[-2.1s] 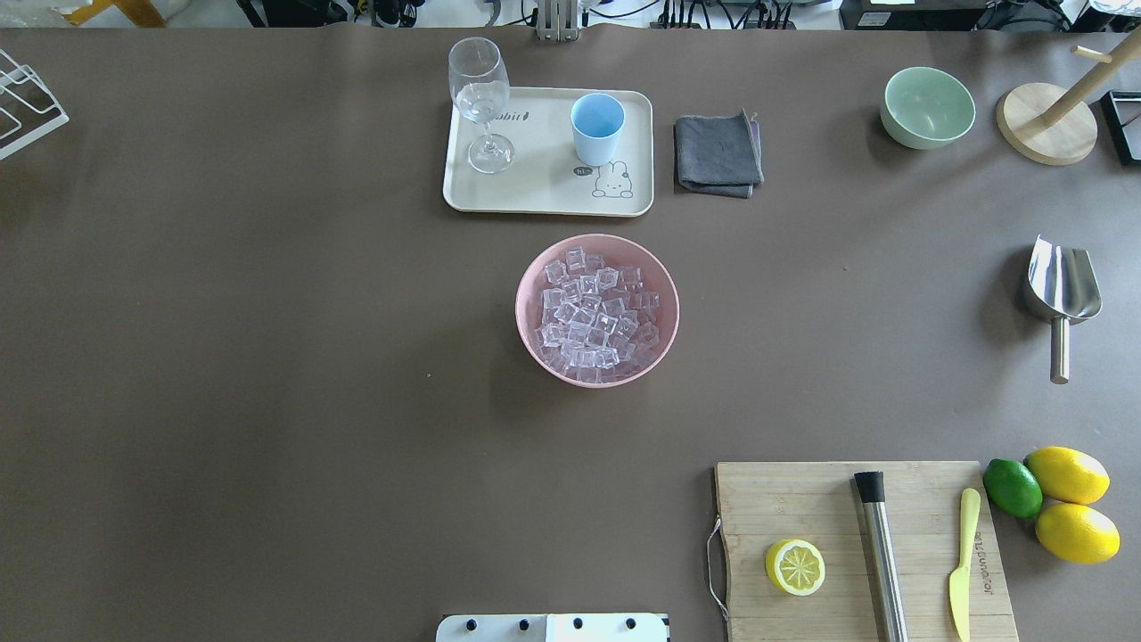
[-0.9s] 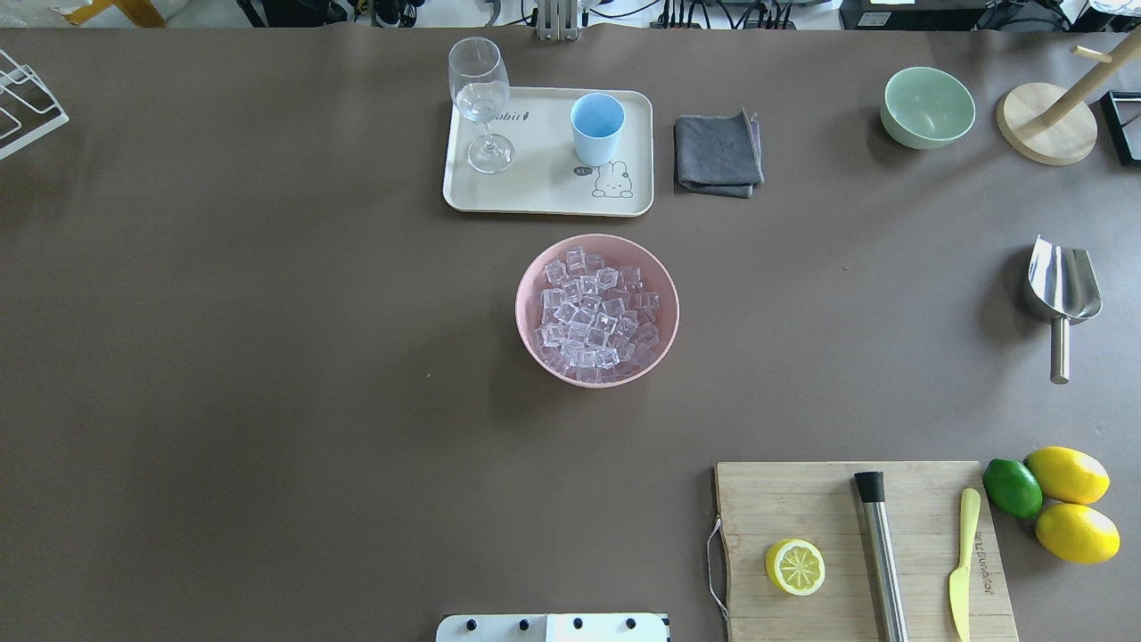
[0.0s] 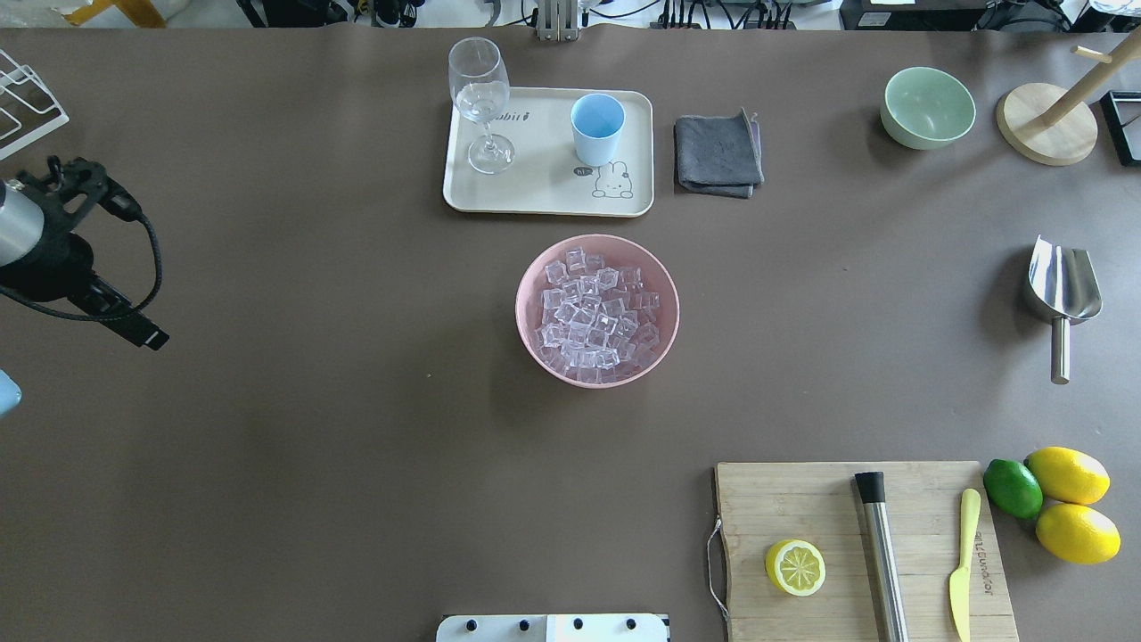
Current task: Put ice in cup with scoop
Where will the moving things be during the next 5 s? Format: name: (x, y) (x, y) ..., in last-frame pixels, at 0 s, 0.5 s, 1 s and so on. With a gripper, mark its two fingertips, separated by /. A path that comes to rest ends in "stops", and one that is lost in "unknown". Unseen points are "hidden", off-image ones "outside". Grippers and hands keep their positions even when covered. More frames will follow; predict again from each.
metal scoop: (1063, 300) (1063, 300) (1063, 300) (1063, 300) (1062, 300) (1058, 298) (1051, 274) (1020, 219) (974, 187) (939, 203) (901, 217)
robot's left gripper: (101, 309)/(145, 346) (269, 357)/(294, 411) (369, 369)/(385, 428) (439, 340)/(450, 399) (473, 310)/(484, 371) (481, 301)/(495, 359) (500, 306)/(514, 363) (514, 323)/(526, 381) (520, 321)/(533, 379) stops
robot's right gripper: outside (1082, 277)/outside (1049, 308)/(1116, 330) (1010, 313)/(1075, 334) (1001, 332)/(1068, 352) (1018, 347)/(1047, 355) (1031, 343)/(1048, 347) (1016, 297)/(1034, 299) (986, 252)/(998, 244) (979, 252)/(983, 237) (985, 236)/(982, 218)

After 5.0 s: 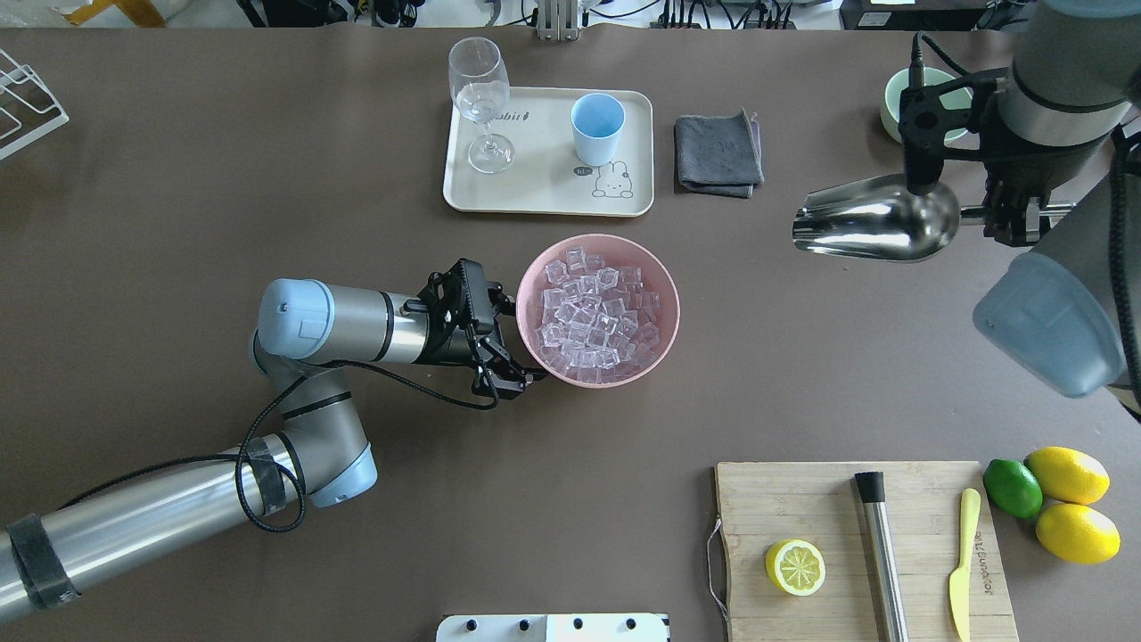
metal scoop: (906, 218) (837, 204) (769, 223) (731, 267) (721, 289) (719, 292) (707, 290) (682, 286) (659, 285) (638, 292) (640, 305)
robot's right gripper: (987, 236)/(984, 217) (921, 211)/(916, 194) (825, 222)/(820, 206) (782, 262)/(777, 246) (788, 278)/(784, 262) (788, 283)/(785, 267) (775, 281)/(773, 265) (760, 278)/(759, 262) (737, 277)/(736, 262) (712, 289)/(711, 274) (704, 309)/(704, 294)

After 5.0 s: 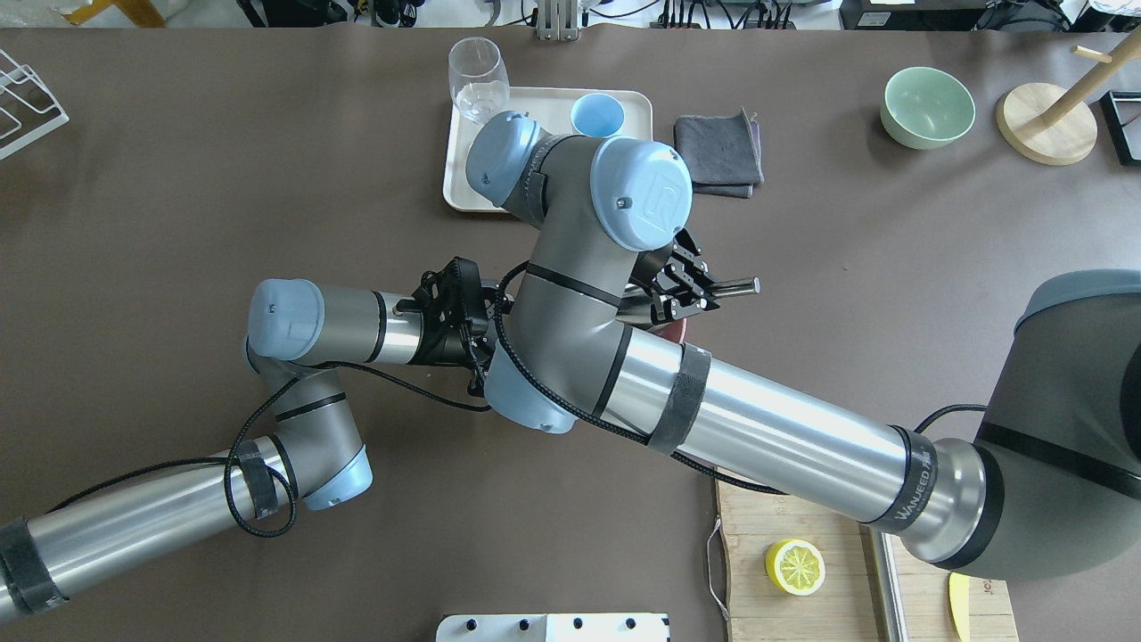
metal scoop: (638, 305) (666, 308) (670, 308) (671, 303) (678, 296) (705, 248) (743, 177) (742, 151) (714, 118) (691, 106) (668, 96)
pink bowl of ice: (606, 312) (632, 316) (632, 312) (617, 303) stops
clear ice cube: hidden (574, 285) (563, 273) (533, 255) hidden hidden hidden (456, 309) stops
clear ice cube: hidden (587, 269) (581, 260) (573, 244) (558, 231) (510, 227) (499, 226) stops
robot's left gripper: (525, 320)/(539, 380) (524, 321)/(538, 380) (524, 322)/(538, 381) (524, 321)/(538, 380) (523, 321)/(538, 380) (523, 321)/(538, 380) (506, 321)/(522, 381) (438, 313)/(459, 372) (357, 297)/(386, 352) (264, 277)/(304, 324) (204, 276)/(250, 320)
robot's right gripper: (702, 308)/(702, 293) (735, 326)/(736, 310) (728, 329)/(730, 313) (712, 330)/(717, 315) (727, 334)/(733, 319) (751, 311)/(757, 295) (784, 258)/(793, 244) (769, 208)/(780, 198) (736, 176)/(748, 167) (722, 152)/(734, 143) (709, 156)/(721, 146)

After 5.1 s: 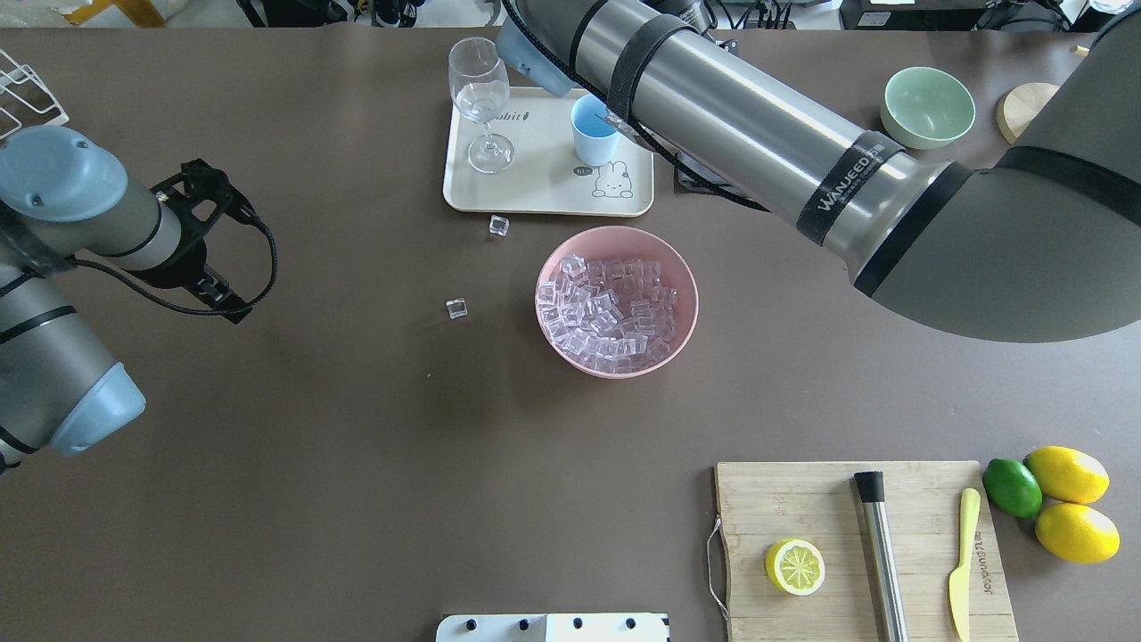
metal scoop: (663, 95) (656, 91) (649, 88) (658, 83) (746, 79) (821, 87) (979, 201) (1055, 275) (1060, 295) (1049, 301) (1029, 296)
robot's left gripper: (190, 276)/(237, 319) (66, 270)/(122, 299) outside/(1, 281) outside outside outside outside outside stops
robot's right gripper: (706, 160)/(717, 151) (709, 167)/(720, 157) (713, 164)/(723, 155) (711, 150)/(722, 140) (782, 119)/(794, 109) (917, 161)/(930, 151) (1009, 269)/(1027, 263) (1061, 353)/(1078, 351) (1051, 369)/(1066, 368) (1028, 360)/(1044, 359) (1003, 342)/(1053, 337)

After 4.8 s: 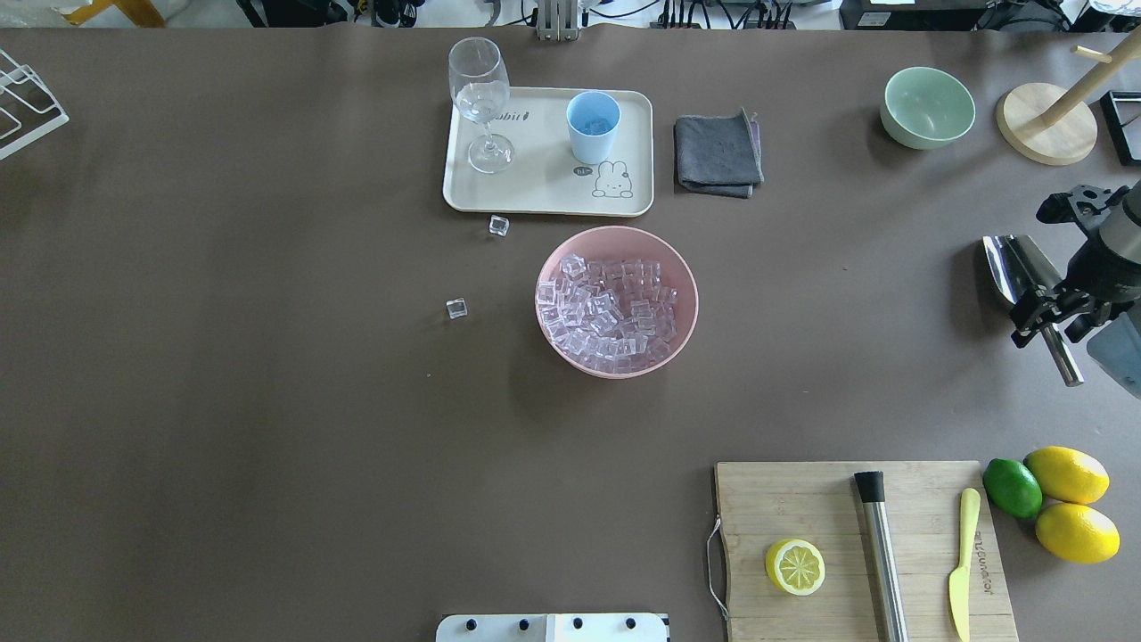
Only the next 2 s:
robot's right gripper: (1009, 352)/(1050, 347) (1024, 292)/(1087, 286) outside outside outside

